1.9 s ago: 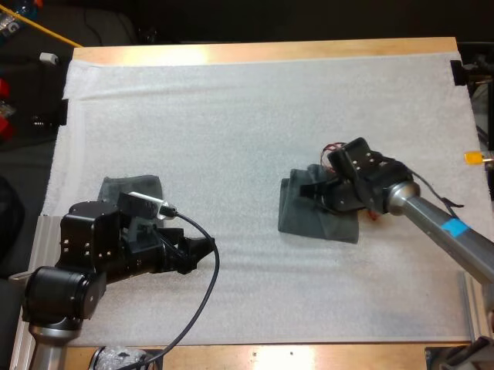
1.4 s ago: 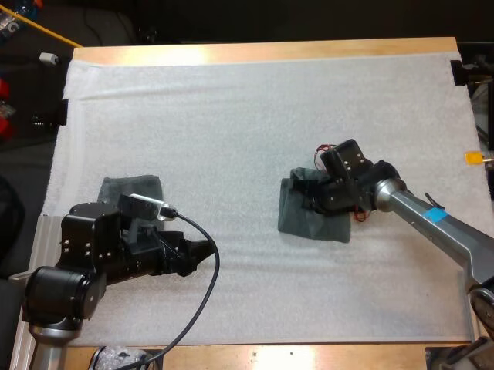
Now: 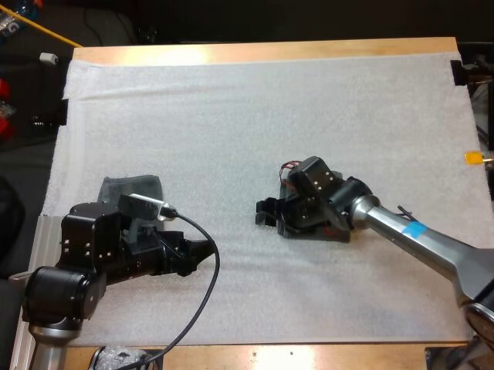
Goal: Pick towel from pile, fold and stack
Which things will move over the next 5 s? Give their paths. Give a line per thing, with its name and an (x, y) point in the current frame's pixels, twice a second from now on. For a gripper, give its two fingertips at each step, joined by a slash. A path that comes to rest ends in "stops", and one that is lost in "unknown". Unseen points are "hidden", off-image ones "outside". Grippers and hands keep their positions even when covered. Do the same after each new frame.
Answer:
dark gray towel: (314, 206) (314, 206) (314, 206) (314, 206) (314, 206) (314, 206) (315, 206) (314, 208) (262, 207) (185, 199) (147, 197)
robot's left gripper: (186, 236)/(213, 238) (186, 236)/(213, 239) (186, 231)/(214, 234) (197, 210)/(223, 209) (258, 204)/(283, 203) (275, 215)/(300, 210) (287, 214)/(311, 206) (300, 217)/(316, 213) (264, 212)/(266, 212) (177, 192)/(179, 192) (137, 192)/(139, 192)
robot's right gripper: (261, 217)/(288, 213) (277, 201)/(307, 192) (325, 221)/(358, 207) (362, 245)/(397, 228) (372, 250)/(408, 233) (373, 252)/(410, 235) stops

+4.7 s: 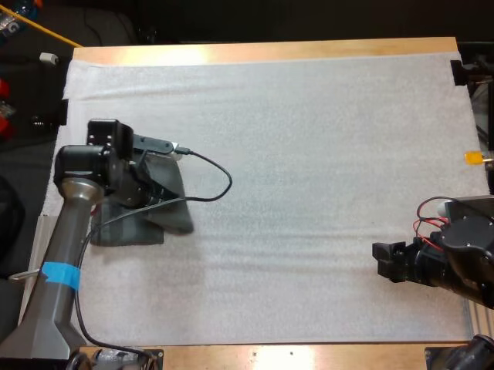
dark gray towel: (157, 193) (141, 200) (131, 207) (128, 211) stops
robot's left gripper: (156, 189)/(158, 189) (129, 196)/(131, 196) (114, 205)/(117, 205) (77, 189)/(115, 187) (104, 177)/(138, 169) (123, 180)/(154, 170) (126, 184)/(156, 174) (113, 183)/(146, 173) (125, 225)/(157, 216) (115, 198)/(148, 189) (113, 182)/(149, 175)
robot's right gripper: (375, 250)/(412, 233) (375, 250)/(412, 233) (375, 250)/(412, 233) (375, 250)/(412, 233) (375, 250)/(412, 233) (375, 250)/(412, 233) (375, 250)/(412, 233) (374, 247)/(411, 230) (355, 238)/(389, 219) (355, 235)/(389, 216) (371, 206)/(409, 187)

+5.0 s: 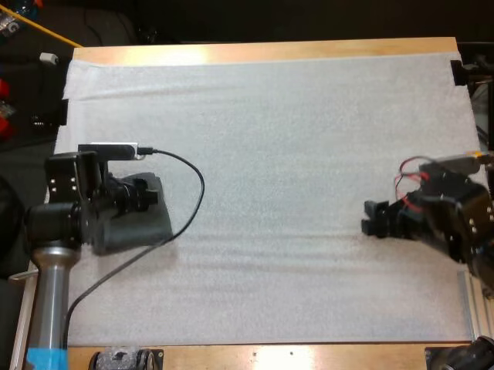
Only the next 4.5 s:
robot's left gripper: (113, 182)/(149, 175) (115, 187)/(153, 184) (99, 200)/(140, 196) (76, 234)/(122, 231) (52, 290)/(102, 286) (56, 328)/(105, 324) (65, 296)/(113, 293) (84, 274)/(128, 271) stops
robot's right gripper: (371, 206)/(409, 187) (441, 175)/(485, 168) (468, 179)/outside (480, 227)/outside (485, 283)/outside (484, 316)/outside (469, 281)/outside (453, 261)/outside (442, 265)/(488, 254) (442, 265)/(488, 254)

